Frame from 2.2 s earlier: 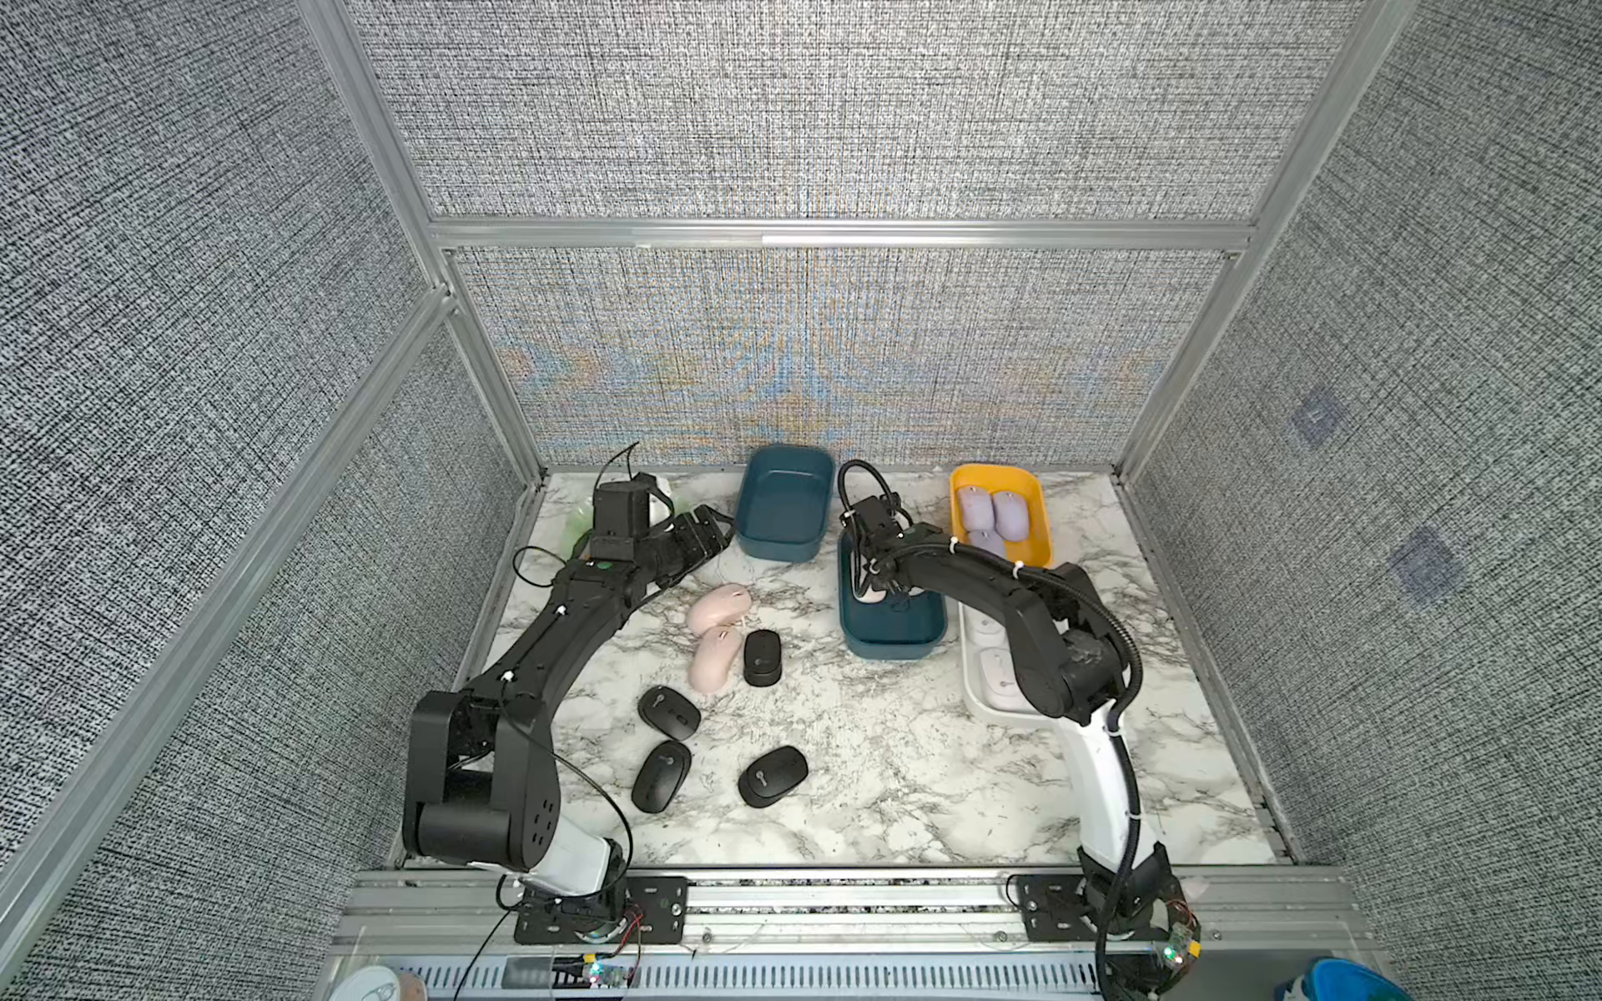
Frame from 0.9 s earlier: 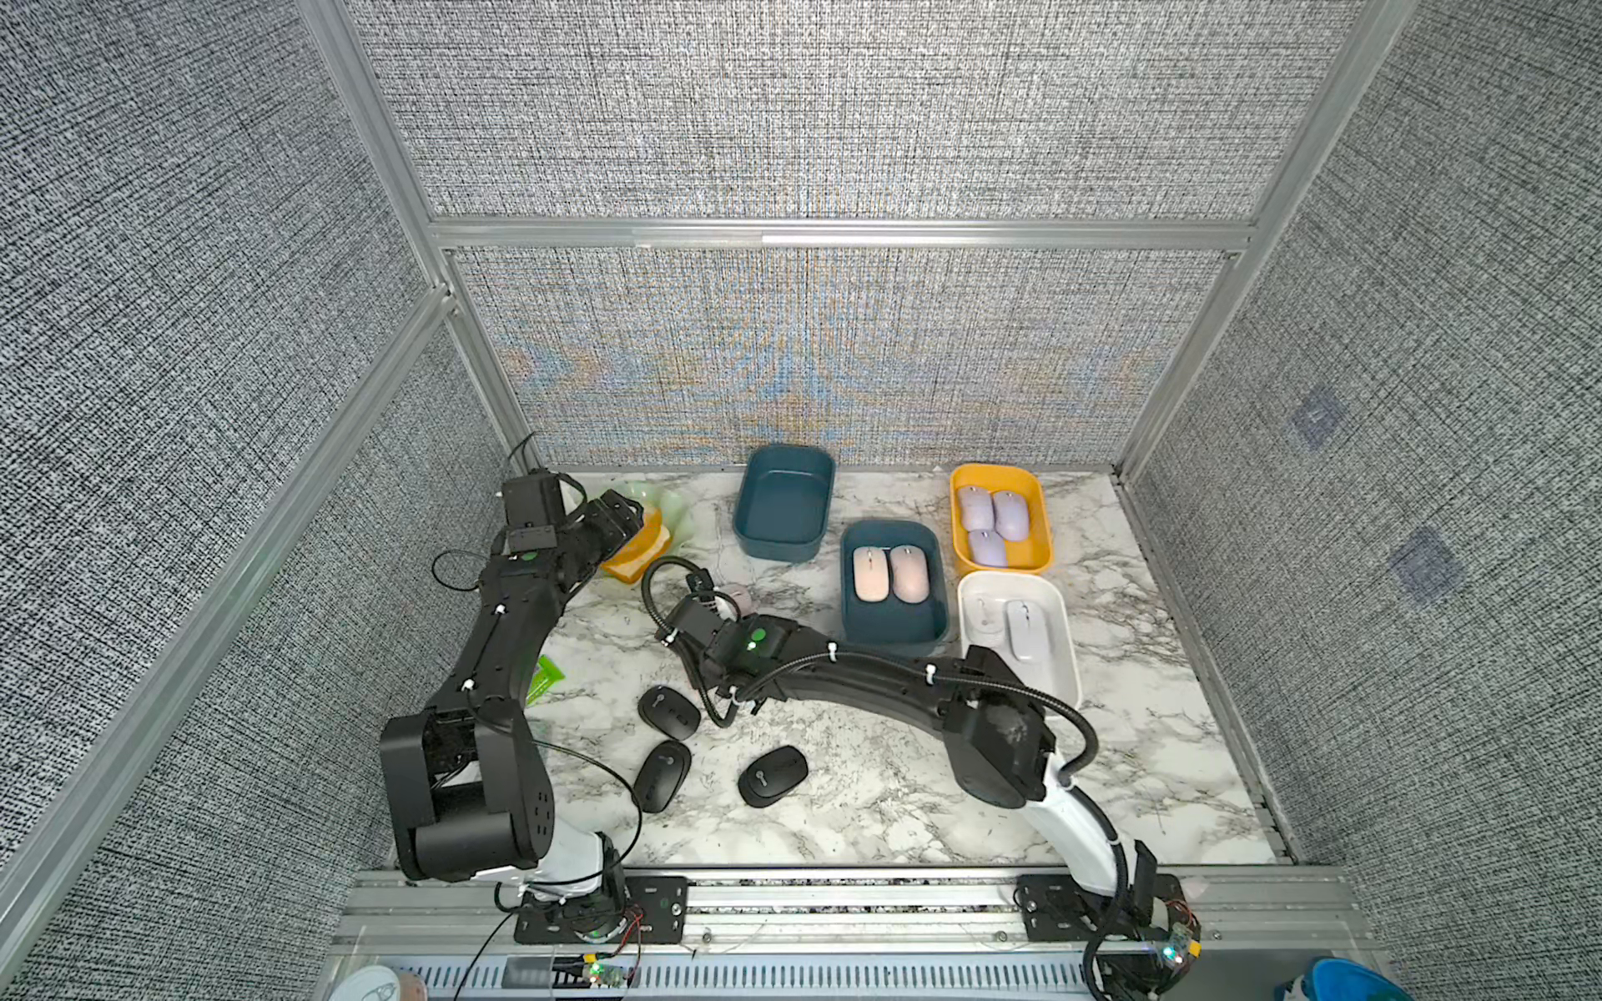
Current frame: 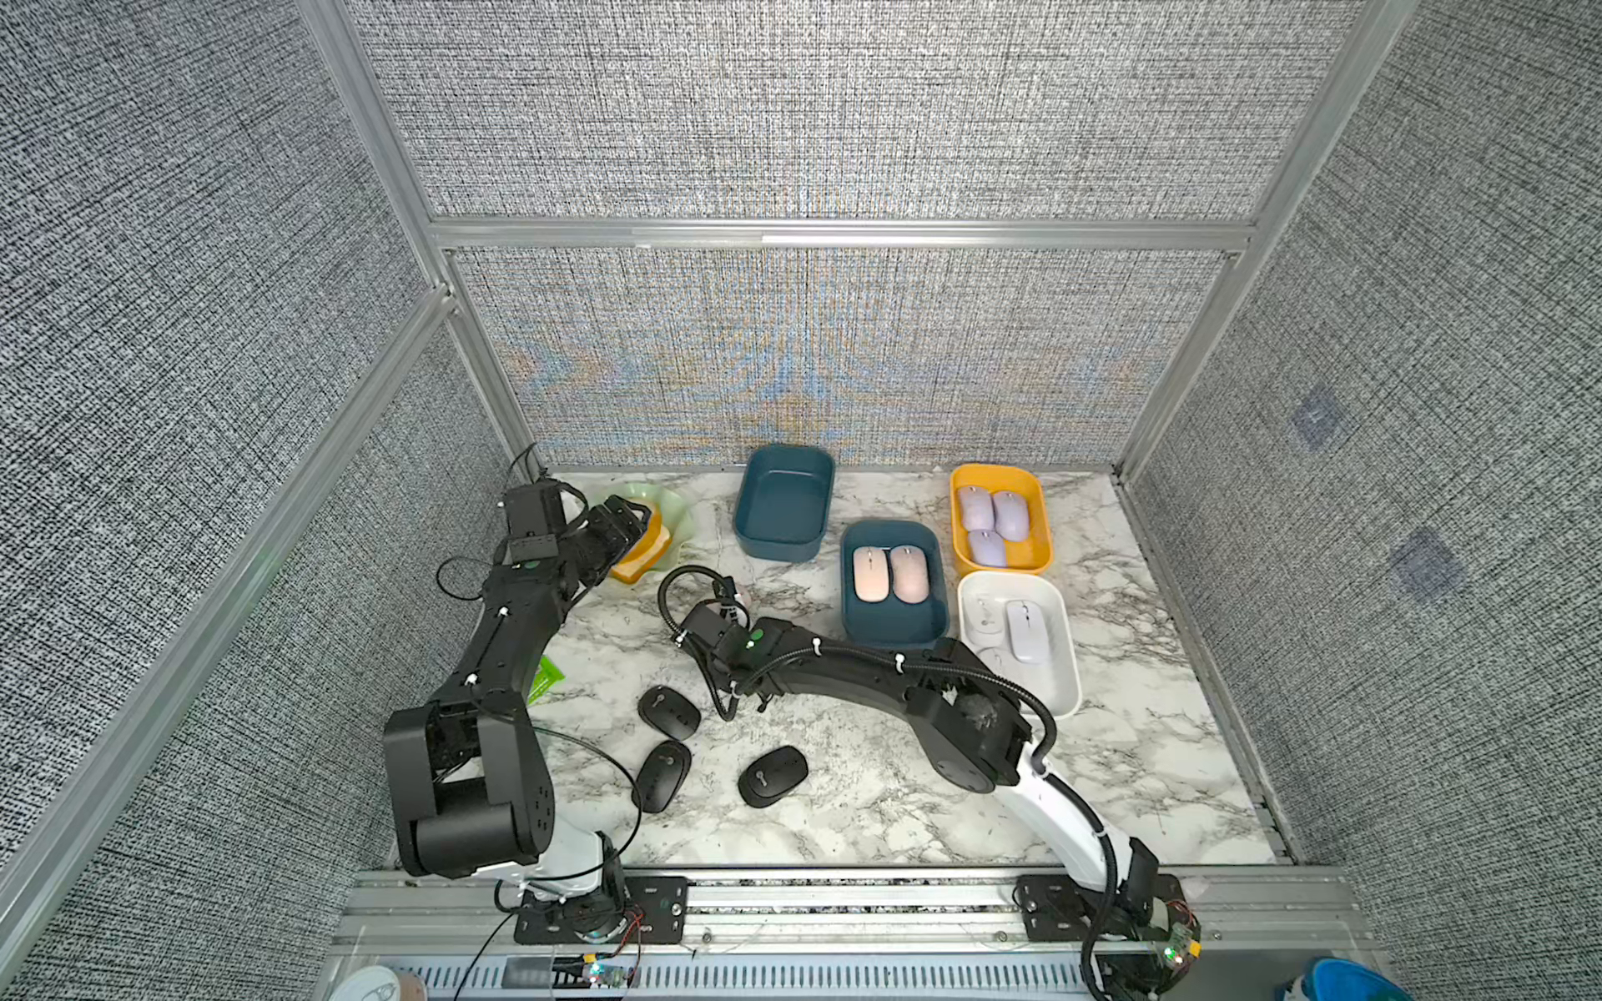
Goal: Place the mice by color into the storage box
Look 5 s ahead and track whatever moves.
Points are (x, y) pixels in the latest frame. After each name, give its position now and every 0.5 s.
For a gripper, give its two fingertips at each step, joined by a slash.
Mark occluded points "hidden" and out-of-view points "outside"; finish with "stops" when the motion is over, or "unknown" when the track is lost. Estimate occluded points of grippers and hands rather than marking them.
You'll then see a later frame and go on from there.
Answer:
left gripper: (651, 523)/(636, 503) (663, 526)/(648, 506) (736, 533)/(723, 513) (791, 559)/(777, 536) (813, 571)/(798, 546) (813, 571)/(798, 546) (812, 571)/(797, 546) (810, 571)/(795, 546) (804, 567)/(791, 542) (788, 565)/(779, 539) (763, 576)/(755, 548)
right gripper: (703, 671)/(733, 671) (714, 661)/(744, 661) (796, 623)/(829, 623) (850, 612)/(884, 612) (862, 613)/(898, 613) (859, 613)/(895, 613) (866, 612)/(899, 612) (872, 619)/(903, 619) (880, 619)/(912, 619) (895, 614)/(926, 615) (880, 611)/(912, 612)

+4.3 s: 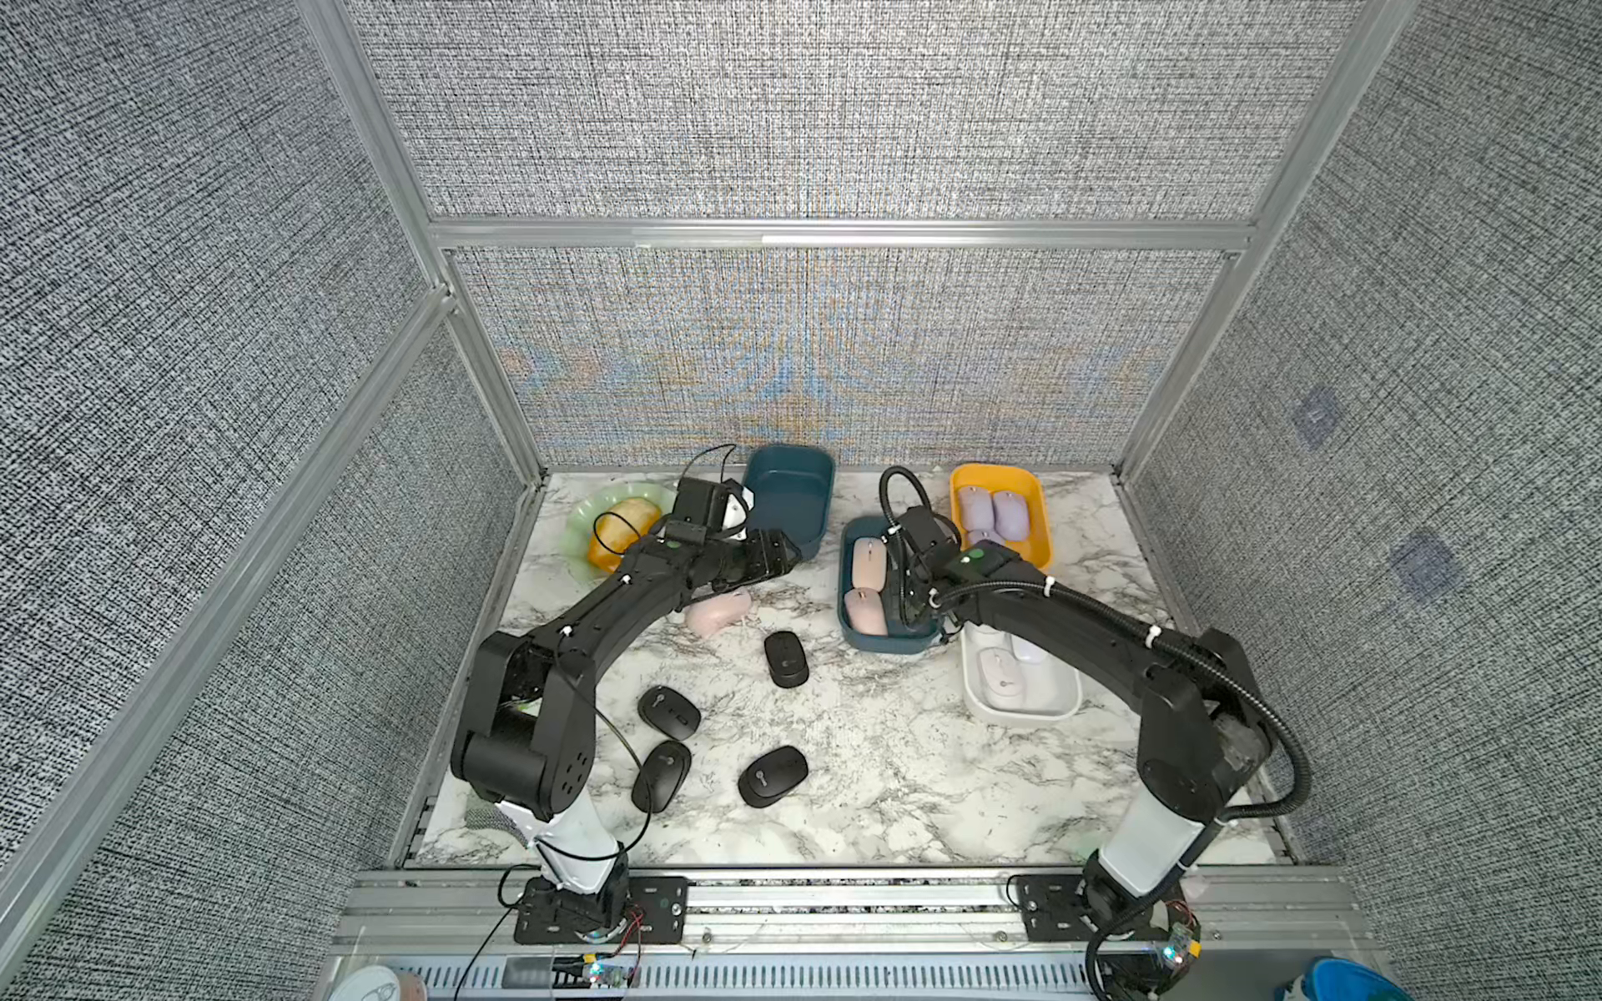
pink mouse: (718, 608) (718, 609) (718, 610) (740, 619) (756, 626) (756, 626) hidden hidden hidden hidden (906, 616)
left gripper: (798, 561)/(789, 536) (773, 572)/(765, 545) (748, 583)/(741, 554) (762, 593)/(749, 563) (756, 569)/(739, 542) (720, 525)/(705, 502) (707, 523)/(689, 501) (706, 516)/(688, 493) (710, 518)/(693, 498) stops
right gripper: (901, 616)/(931, 616) (886, 612)/(918, 613) (872, 609)/(904, 611) (863, 612)/(897, 615) (826, 624)/(860, 625) (765, 634)/(799, 634) (738, 631)/(775, 631) (745, 638)/(778, 635) (767, 615)/(800, 615) (880, 614)/(914, 614) (886, 618)/(924, 618)

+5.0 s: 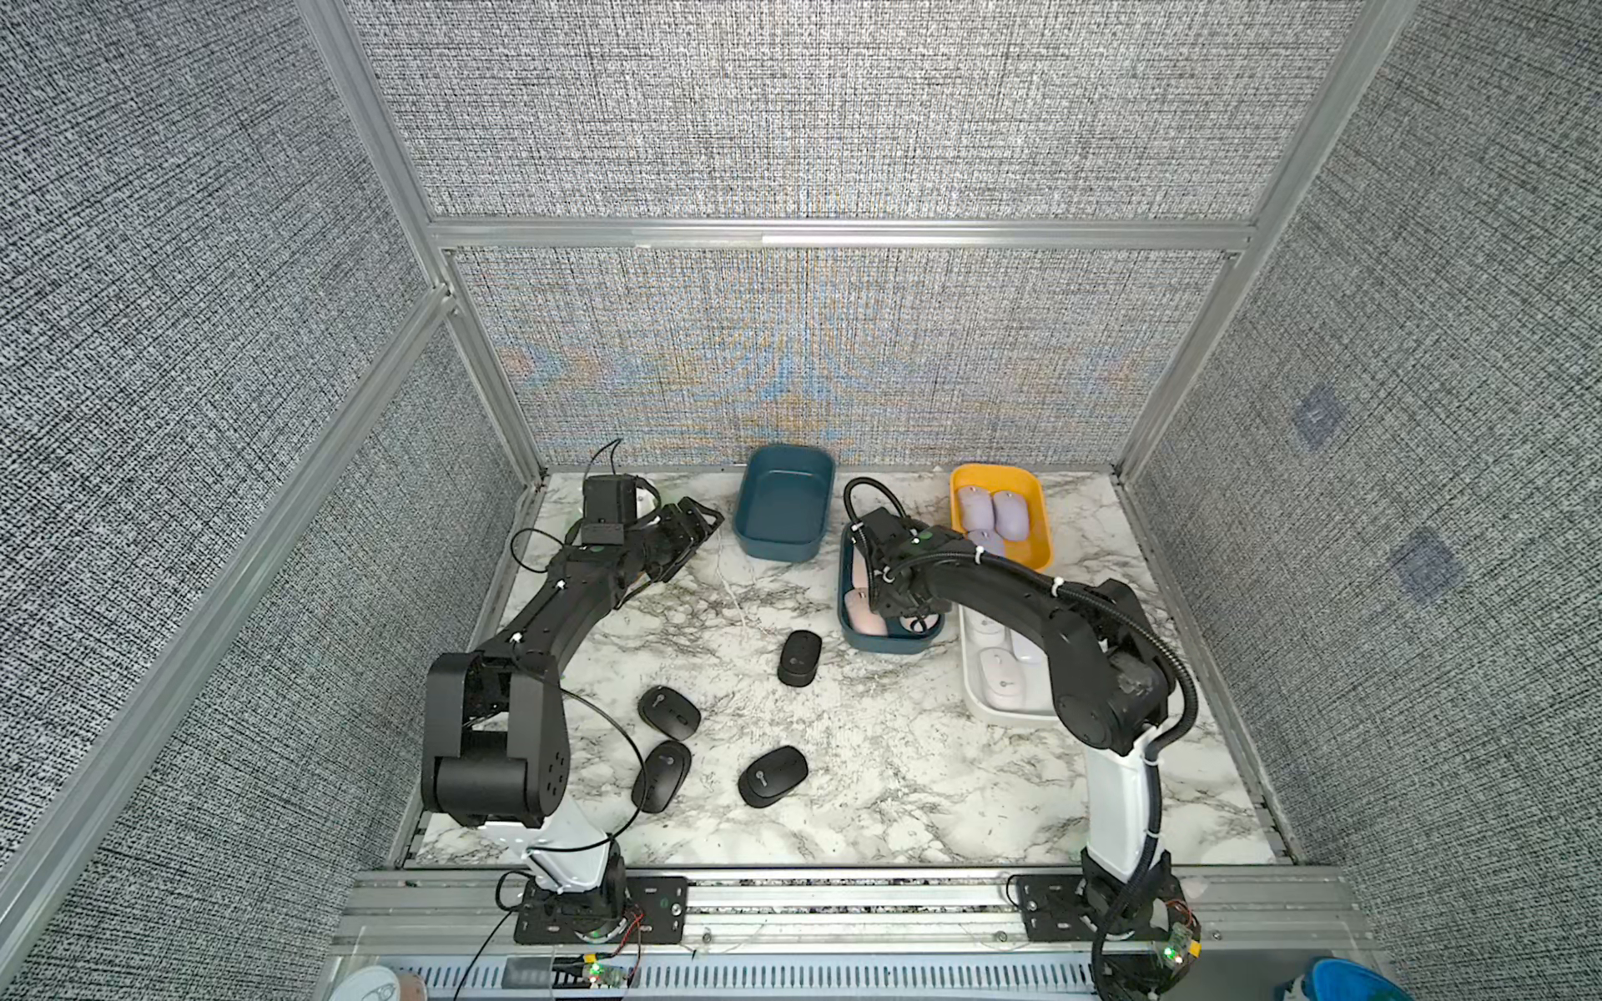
pink mouse: (866, 611) (866, 611) (866, 611) hidden hidden hidden (879, 546) stops
pink mouse: (906, 616) (906, 616) (906, 616) hidden hidden hidden hidden (919, 548) stops
pink mouse: (869, 566) (869, 566) (869, 566) hidden (874, 543) hidden (881, 508) stops
pink mouse: hidden hidden hidden (909, 566) (911, 548) (915, 515) stops
teal storage box: (891, 586) (891, 586) (891, 586) (891, 584) (893, 564) (900, 530) stops
left gripper: (721, 521)/(703, 503) (721, 521)/(703, 503) (721, 521)/(703, 503) (721, 521)/(703, 503) (721, 521)/(703, 503) (721, 521)/(703, 503) (725, 523)/(708, 503) (749, 521)/(732, 508) stops
right gripper: (886, 618)/(924, 618) (885, 616)/(924, 618) (884, 614)/(924, 618) (869, 642)/(918, 653) (855, 635)/(897, 652) (867, 594)/(904, 612) (882, 603)/(921, 621) (907, 633)/(920, 610) (918, 650)/(919, 612) (921, 660)/(920, 621) (924, 668)/(921, 628)

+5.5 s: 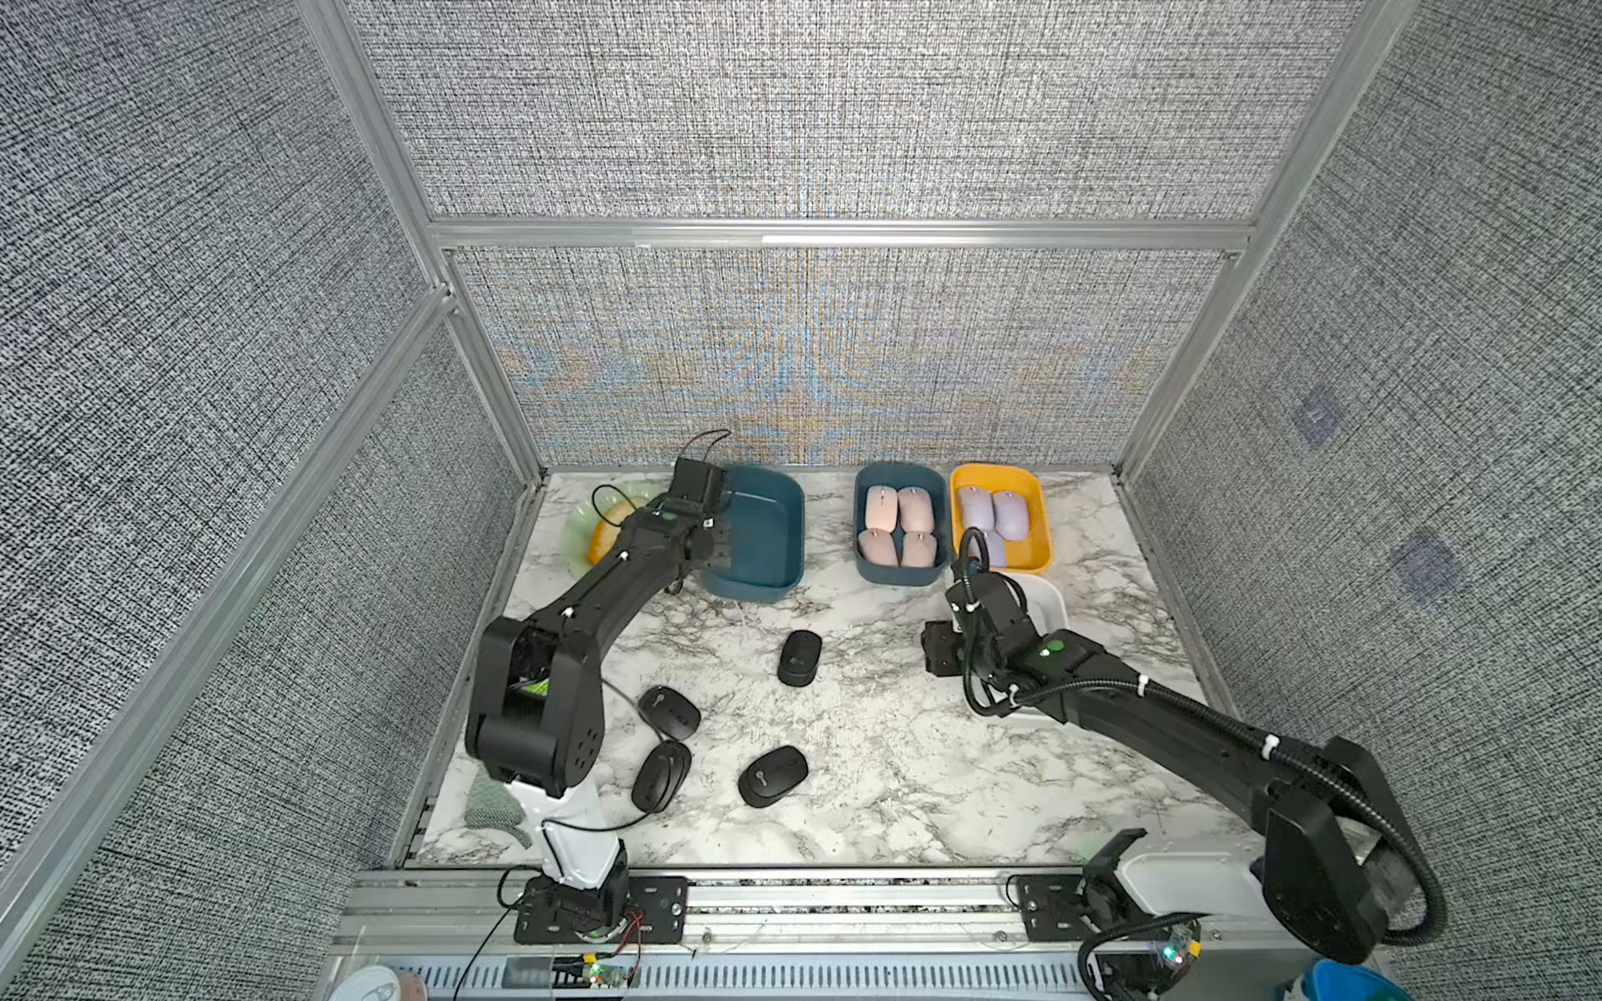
black mouse: (798, 658) (806, 658) (861, 666) (866, 666) (869, 666) (869, 666) hidden hidden hidden hidden hidden
teal storage box: (753, 533) (738, 633) (788, 644) (786, 636) stops
left gripper: (723, 551)/(701, 546) (706, 653)/(683, 651) (768, 662)/(747, 651) (795, 643)/(771, 620) (791, 600)/(768, 566) (766, 542)/(747, 496) (755, 527)/(738, 479) (754, 542)/(736, 498) (755, 550)/(739, 507) stops
right gripper: (929, 671)/(926, 628) (926, 671)/(924, 628) (929, 671)/(926, 628) (929, 671)/(926, 628) (906, 675)/(907, 633) (869, 683)/(876, 642) (851, 683)/(870, 656) (848, 680)/(880, 674) (851, 681)/(888, 684) (858, 683)/(894, 686) (828, 668)/(863, 671)

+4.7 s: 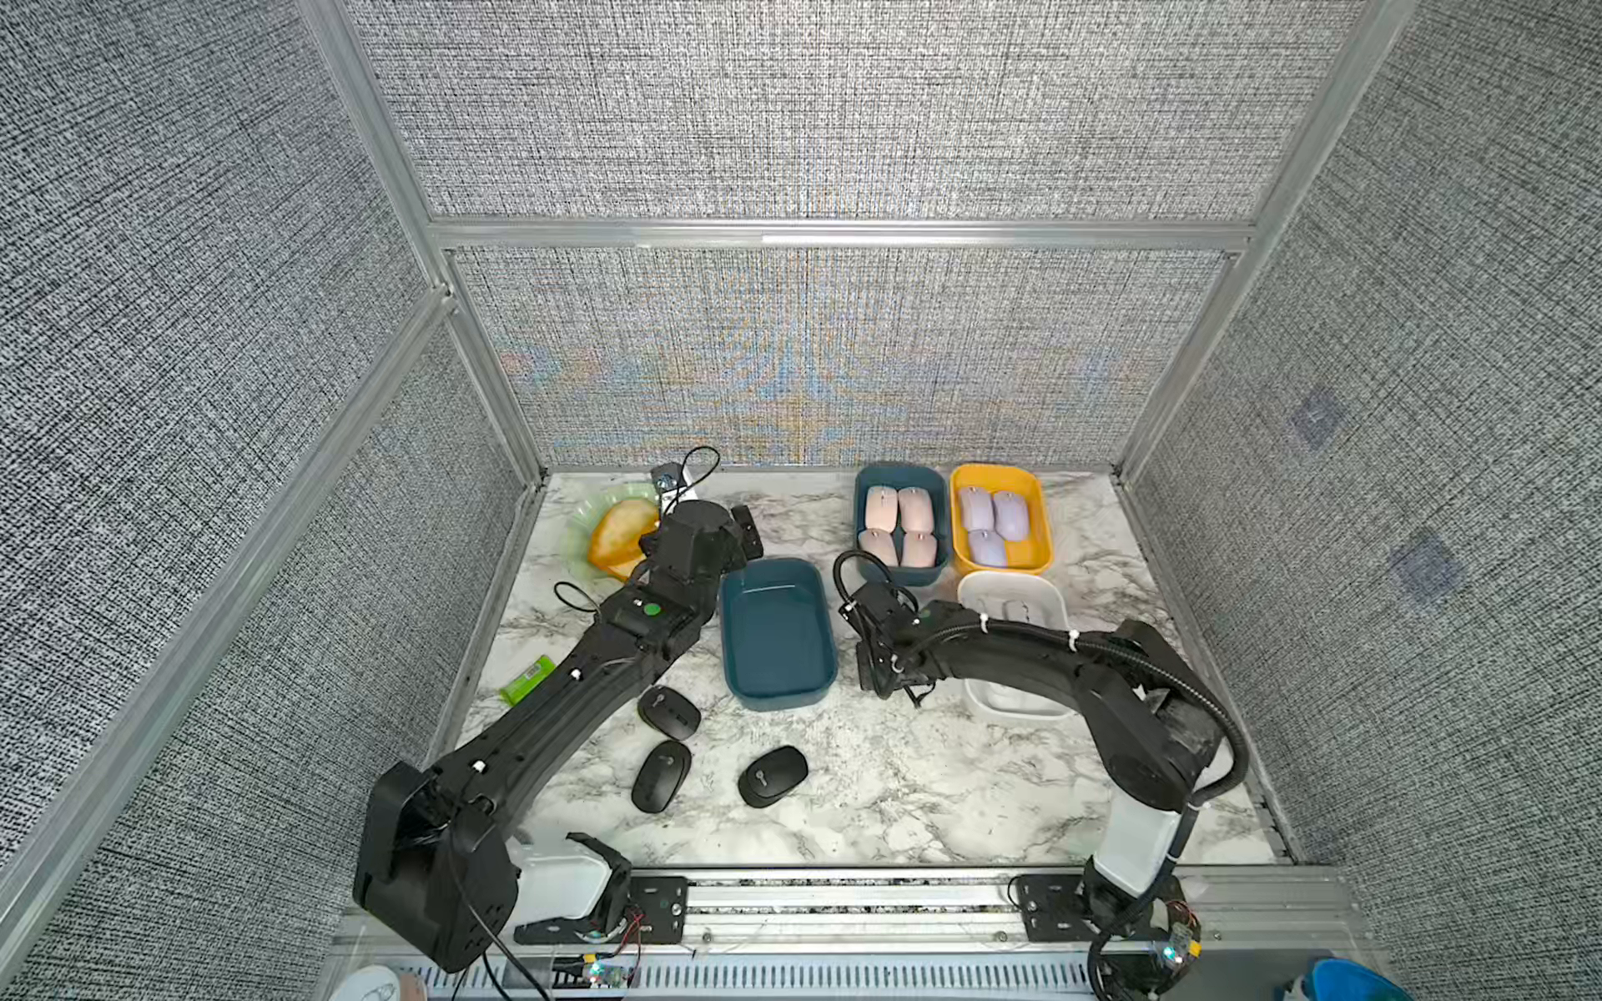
teal storage box: (778, 633) (778, 633) (778, 633) (775, 630) (773, 628) (773, 628) (773, 628) (770, 618) (767, 606) stops
left gripper: (761, 551)/(746, 508) (748, 552)/(733, 513) (736, 553)/(721, 517) (730, 551)/(715, 515) (729, 544)/(713, 506) (721, 533)/(703, 496) (696, 533)/(676, 498) (709, 532)/(690, 499) (731, 531)/(714, 500) (724, 528)/(708, 497) (718, 528)/(701, 495)
right gripper: (861, 683)/(896, 686) (805, 658)/(840, 661) (750, 633)/(785, 636) (732, 625)/(768, 627) (732, 619)/(770, 622) (752, 638)/(782, 632) (797, 701)/(808, 673) (789, 708)/(797, 676) (768, 702)/(777, 669) (740, 734)/(750, 700) (718, 792)/(729, 756)

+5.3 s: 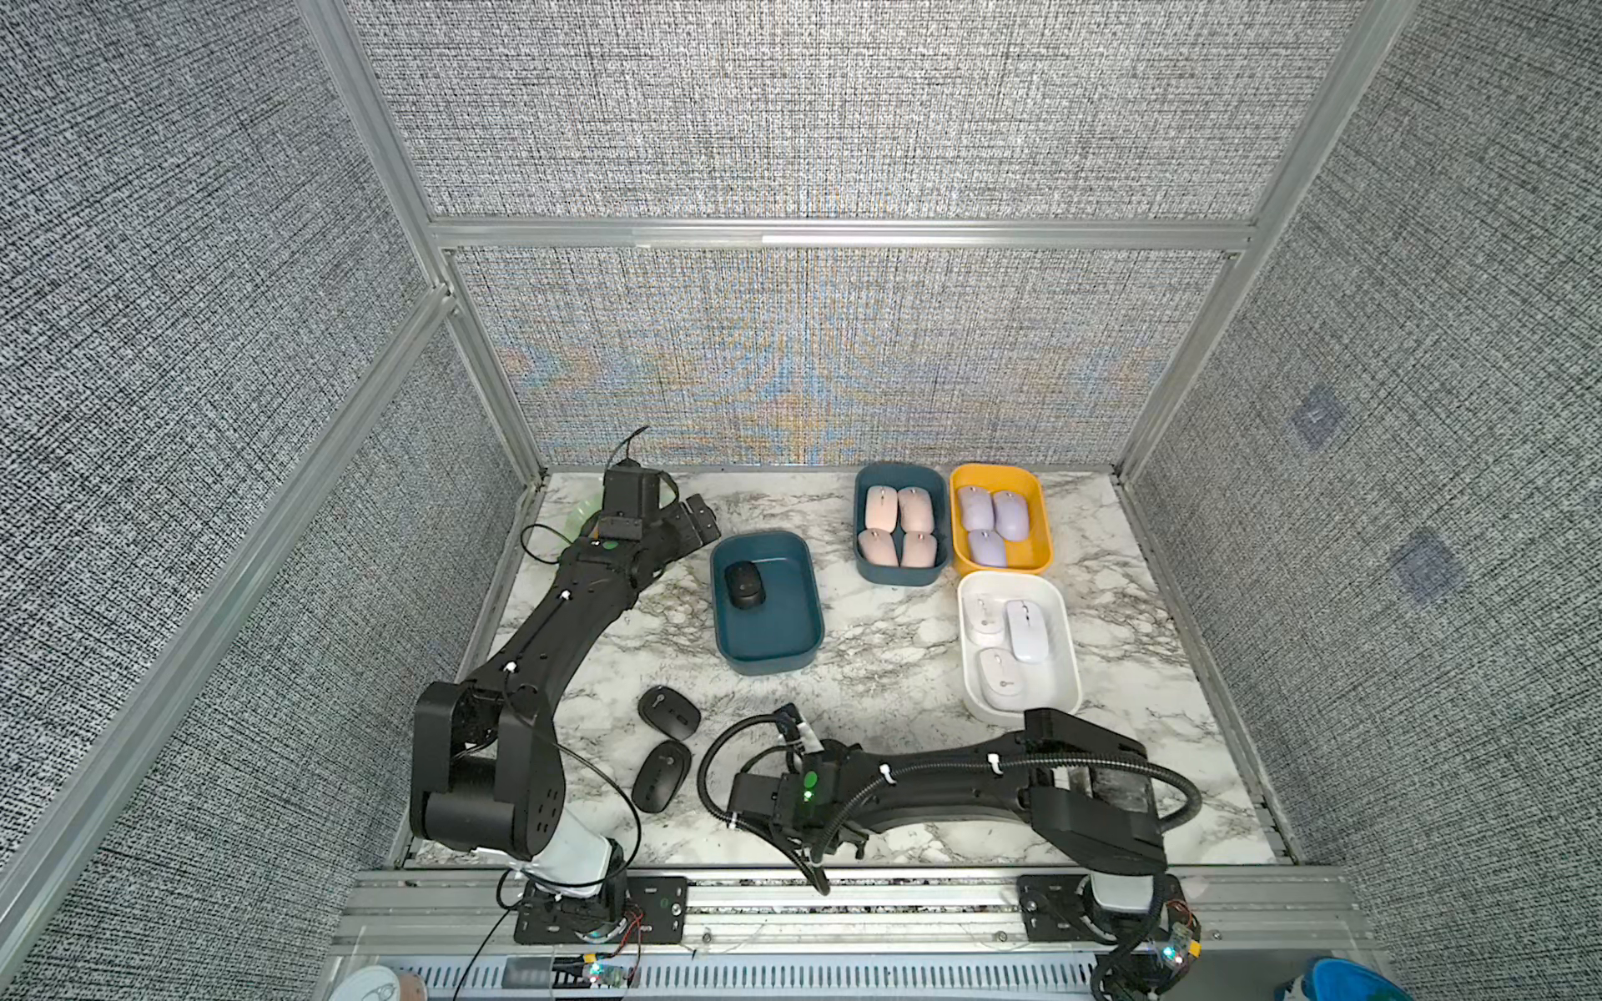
left gripper: (718, 528)/(701, 495) (771, 533)/(753, 506) (778, 531)/(761, 503) (764, 528)/(748, 498) (756, 528)/(743, 498) (752, 528)/(739, 496) (741, 527)/(726, 493) (723, 524)/(705, 488) (706, 521)/(686, 484) stops
right gripper: (736, 816)/(748, 778) (771, 791)/(789, 753) (773, 778)/(791, 741) (773, 758)/(791, 721) (768, 736)/(789, 701) (775, 725)/(795, 692) (777, 696)/(800, 668) (775, 652)/(803, 632) (765, 616)/(796, 603) stops

